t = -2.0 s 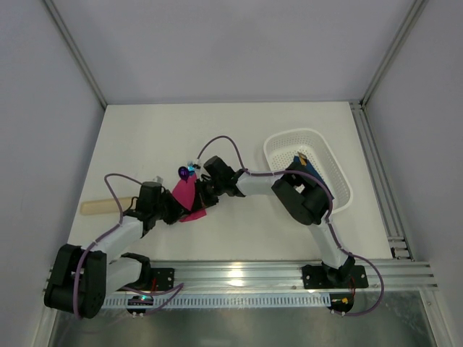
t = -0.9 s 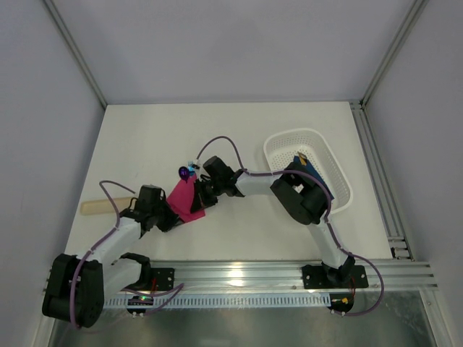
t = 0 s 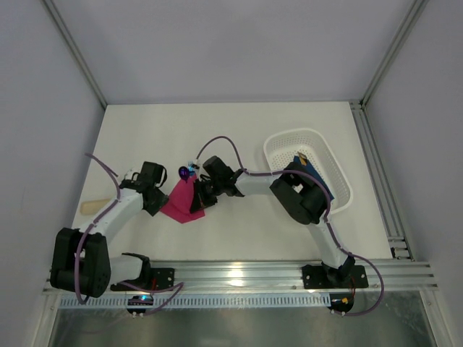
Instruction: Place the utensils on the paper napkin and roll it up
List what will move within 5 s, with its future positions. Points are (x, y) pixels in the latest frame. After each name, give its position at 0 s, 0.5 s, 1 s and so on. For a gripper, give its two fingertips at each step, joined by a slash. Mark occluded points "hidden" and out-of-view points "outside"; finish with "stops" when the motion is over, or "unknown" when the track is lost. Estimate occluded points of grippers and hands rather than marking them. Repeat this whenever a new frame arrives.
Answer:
pink paper napkin: (184, 200) (184, 200) (186, 200) (188, 199) (191, 197) (193, 197) (195, 197) (197, 197) (197, 198) (195, 202) (191, 208)
robot's left gripper: (158, 210)/(163, 204) (157, 211)/(162, 206) (161, 206)/(161, 206) (173, 191)/(173, 191) (186, 187)/(186, 187) (189, 186)/(189, 186) (192, 186)/(192, 186) (199, 183)/(199, 183) (207, 184)/(207, 184) (212, 180)/(212, 180) (191, 183)/(198, 179)
robot's right gripper: (191, 212)/(191, 212) (191, 212)/(191, 212) (191, 212)/(191, 212) (191, 212)/(191, 212) (191, 212)/(191, 212) (192, 213)/(193, 213) (197, 214)/(197, 214) (201, 215)/(201, 215) (203, 215)/(203, 215) (205, 217)/(206, 217) (206, 218)/(206, 218)

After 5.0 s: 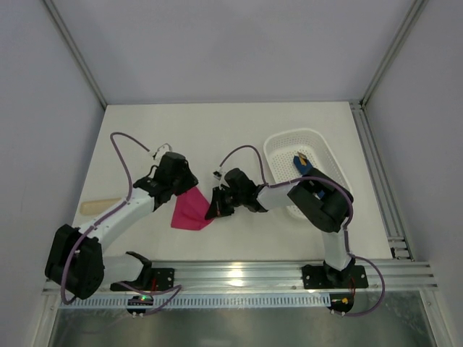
pink paper napkin: (190, 208) (190, 208) (190, 208) (192, 208) (193, 206) (195, 204) (197, 202) (197, 202) (198, 201) (200, 200) (202, 199)
robot's left gripper: (188, 185)/(196, 180) (167, 221)/(177, 212) (169, 223)/(176, 217) (178, 216)/(179, 215) (178, 214)/(178, 214) (188, 204)/(188, 204) (197, 195)/(197, 195) (193, 197)/(193, 197) (199, 192)/(199, 192) (203, 191)/(203, 191) (204, 190)/(204, 190)
robot's right gripper: (206, 218)/(206, 218) (206, 218)/(206, 218) (206, 217)/(206, 217) (206, 218)/(206, 218) (205, 218)/(205, 218) (205, 217)/(206, 217) (205, 217)/(205, 217) (205, 217)/(205, 217) (205, 216)/(205, 216) (206, 214)/(206, 214) (214, 211)/(214, 211)

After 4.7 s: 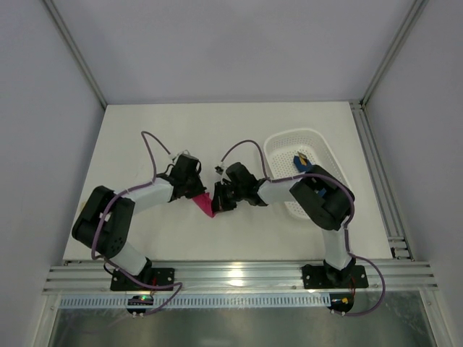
robot's left gripper: (204, 191)/(204, 191) (204, 190)/(204, 190) (205, 189)/(205, 189) (205, 188)/(205, 188) (205, 188)/(205, 188) (206, 187)/(206, 187) (206, 185)/(208, 184) (195, 175)/(198, 174) (194, 186)/(194, 186) (198, 183)/(198, 183) (199, 183)/(199, 183)
robot's right gripper: (209, 213)/(209, 213) (219, 208)/(222, 208) (217, 205)/(227, 200) (213, 199)/(219, 195) (214, 201)/(219, 198) stops

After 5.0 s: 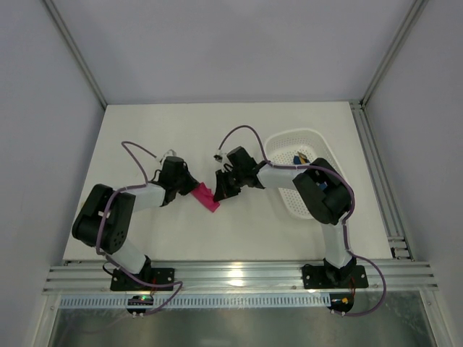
robot's left gripper: (199, 183)/(199, 183) (200, 182)/(200, 182) (200, 182)/(200, 182) (200, 182)/(200, 182) (201, 183)/(201, 183) (201, 183)/(201, 183) (202, 182)/(202, 182) (204, 183)/(204, 183) (203, 178)/(205, 177) (209, 179)/(209, 179) (210, 184)/(210, 184)
robot's right gripper: (215, 200)/(216, 200) (214, 194)/(218, 192) (217, 193)/(222, 191) (209, 187)/(216, 183) (201, 191)/(201, 191) (206, 203)/(206, 203) (208, 208)/(208, 208) stops

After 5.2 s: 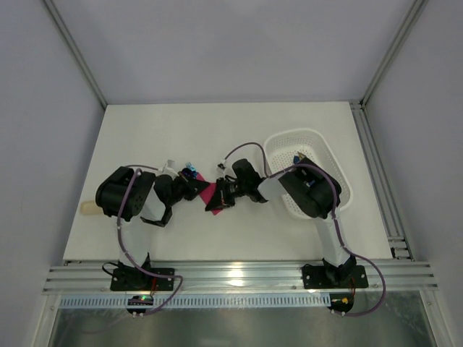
robot's left gripper: (209, 182)/(209, 182) (207, 182)/(207, 182) (207, 182)/(207, 182) (207, 182)/(207, 182) (207, 182)/(207, 182) (207, 182)/(207, 182) (206, 184)/(207, 184) (199, 179)/(203, 176) (189, 197)/(196, 190) (190, 206)/(198, 196) (195, 201)/(201, 190)
robot's right gripper: (206, 210)/(206, 210) (208, 209)/(209, 209) (216, 193)/(224, 192) (222, 203)/(231, 201) (216, 205)/(222, 204) (218, 205)/(220, 204) (217, 207)/(217, 207) (214, 210)/(214, 210) (212, 206)/(212, 206) stops

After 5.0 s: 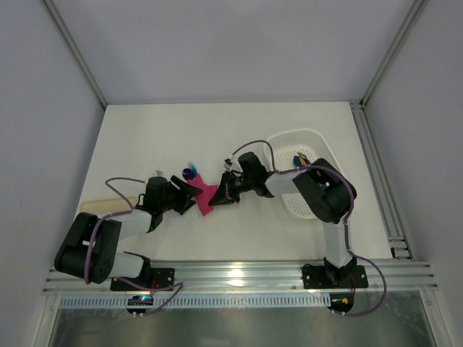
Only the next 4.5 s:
purple spoon: (197, 192) (196, 191) (196, 191) (196, 191) (196, 191) (195, 191) (196, 192) (197, 188) (199, 179) (202, 182)
blue fork: (200, 188) (199, 188) (199, 187) (199, 187) (199, 187) (198, 187) (199, 188) (201, 184) (204, 175) (206, 178)
blue knife: (200, 187) (200, 187) (200, 187) (200, 187) (199, 187) (199, 187) (200, 188) (202, 184) (205, 175) (208, 178)
robot's left gripper: (195, 201)/(201, 190) (198, 197)/(203, 186) (200, 193)/(203, 182) (199, 189)/(202, 179) (201, 187)/(203, 180) (202, 187)/(203, 184) (203, 188)/(203, 187) (204, 184)/(205, 184) (213, 173)/(213, 173) (210, 179)/(211, 179)
robot's right gripper: (209, 205)/(209, 205) (209, 203)/(209, 203) (209, 203)/(209, 203) (209, 203)/(209, 203) (209, 203)/(209, 203) (209, 204)/(209, 204) (212, 207)/(212, 207) (215, 201)/(224, 202) (228, 201)/(238, 196) (228, 201)/(239, 193)

